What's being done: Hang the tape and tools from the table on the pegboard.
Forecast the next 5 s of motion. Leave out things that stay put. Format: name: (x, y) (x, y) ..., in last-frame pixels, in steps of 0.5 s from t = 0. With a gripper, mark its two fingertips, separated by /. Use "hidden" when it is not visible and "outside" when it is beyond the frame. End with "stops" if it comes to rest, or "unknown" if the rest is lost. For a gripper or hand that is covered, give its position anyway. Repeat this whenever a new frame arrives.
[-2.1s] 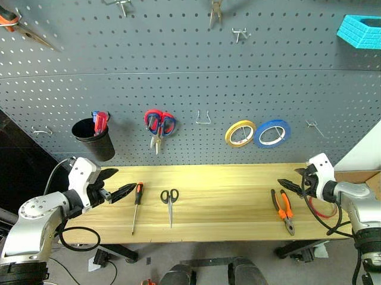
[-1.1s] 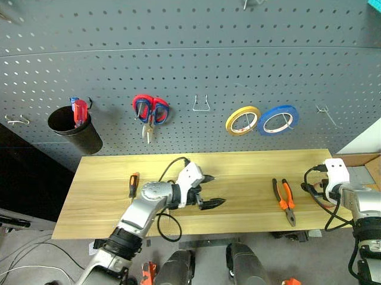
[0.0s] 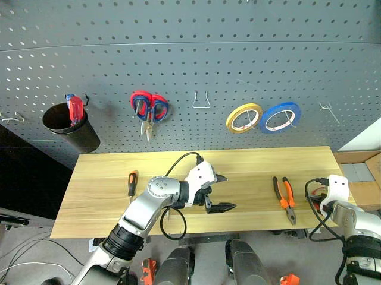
red tape roll: (323, 199) (335, 168) (334, 131) (320, 119) (307, 112) (298, 110) (295, 108) (295, 107) (294, 107) (300, 113) (309, 117)
orange and black pliers: (285, 199) (280, 195) (275, 192) (274, 190) (274, 190) (272, 188) (271, 187) (269, 186) (264, 181) (218, 96) (188, 60)
black-handled scissors: (167, 197) (160, 198) (159, 199) (158, 199) (158, 198) (157, 199) (156, 197) (156, 197) (156, 197) (158, 196) (162, 194)
black and orange screwdriver: (131, 196) (126, 199) (121, 203) (120, 203) (120, 203) (119, 204) (119, 203) (119, 203) (119, 203) (119, 203) hidden
left gripper: (227, 179)/(237, 205) (233, 149)/(246, 174) (231, 139)/(245, 162) (226, 138)/(242, 160) (222, 137)/(238, 159) (218, 152)/(232, 176) (210, 175)/(220, 200) (207, 173)/(218, 198) (197, 153)/(213, 174) (146, 133)/(176, 143) (132, 132)/(164, 140)
right gripper: (309, 197)/(322, 195) (316, 169)/(325, 168) (315, 135)/(323, 134) (301, 125)/(313, 123) (285, 123)/(307, 118) (273, 170)/(296, 161) (270, 186)/(290, 182) (263, 189)/(281, 185) (261, 186)/(273, 180) (210, 111)/(230, 95) (179, 75)/(201, 60)

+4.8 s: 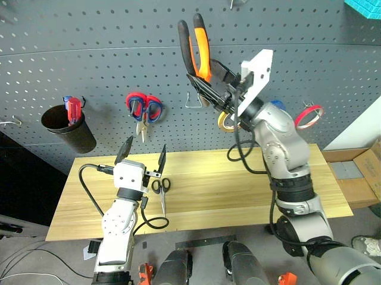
red tape roll: (309, 117) (309, 118) (307, 118) (307, 118) (306, 119) (306, 118) (306, 118) (306, 118) (300, 117) stops
orange and black pliers: (197, 60) (174, 61) (185, 57) (188, 78) (196, 92) (194, 91) (193, 91) (194, 91) (189, 93) stops
black-handled scissors: (161, 194) (162, 194) (161, 194) (162, 194) (163, 193) (162, 194) (161, 194) (162, 194) (161, 193) (157, 173) (151, 154)
left gripper: (133, 135)/(165, 144) (130, 128)/(164, 134) (130, 129)/(164, 135) (124, 130)/(158, 136) (126, 130)/(158, 135) (131, 153)/(161, 156) (132, 183)/(159, 185) (146, 199)/(172, 198) (158, 196)/(166, 196) (154, 176)/(159, 177) (147, 159)/(152, 160)
right gripper: (188, 74)/(210, 60) (167, 76)/(189, 61) (175, 68)/(197, 56) (181, 89)/(200, 77) (176, 93)/(206, 83) (187, 150)/(204, 127) (198, 207)/(202, 176) (192, 207)/(196, 177) (194, 205)/(199, 176) (190, 195)/(196, 166) (185, 190)/(191, 158)

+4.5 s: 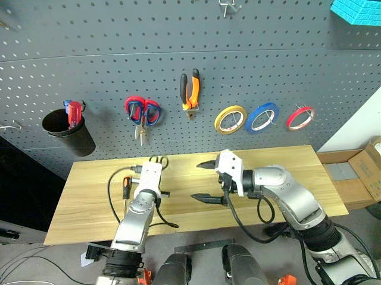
red tape roll: (301, 118) (302, 119) (303, 119) (304, 119) (304, 119) (305, 119) (305, 120) (307, 120) (311, 122) (316, 123) (315, 123)
orange and black pliers: (190, 94) (191, 94) (193, 93) (193, 93) (193, 93) (194, 93) (194, 93) (196, 93) (200, 93) (205, 92) (204, 92)
black-handled scissors: (157, 173) (151, 154) (145, 136) (143, 128) (143, 126) (143, 125) (143, 124) (144, 124) (148, 122) stops
black and orange screwdriver: (126, 200) hidden hidden hidden hidden hidden hidden (123, 191) (95, 152) (68, 113) (50, 81)
left gripper: (154, 176)/(159, 177) (147, 159)/(152, 160) (140, 141)/(146, 142) (138, 134)/(144, 135) (139, 131)/(144, 132) (131, 140)/(149, 141) (117, 169)/(139, 169) (109, 184)/(130, 182) (86, 146)/(101, 144) (63, 107)/(71, 106) (41, 76)/(54, 75)
right gripper: (190, 195)/(196, 166) (185, 190)/(191, 158) (180, 184)/(186, 151) (177, 181)/(183, 147) (174, 178)/(180, 144) (172, 177)/(179, 143) (174, 187)/(180, 155) (175, 193)/(180, 161) (172, 192)/(174, 158) (168, 191)/(169, 156) (161, 190)/(162, 152)

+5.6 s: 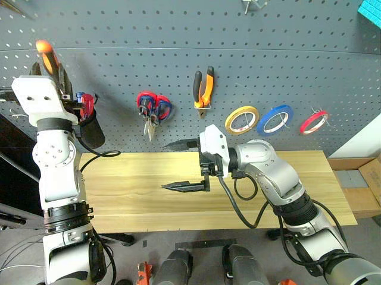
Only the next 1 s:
black and orange screwdriver: (57, 79) (69, 104) (72, 110)
left gripper: (36, 62)/(61, 63) (73, 69)/(112, 79) (119, 143)/(147, 151)
right gripper: (161, 186)/(163, 148) (164, 188)/(167, 149) (201, 181)/(213, 159)

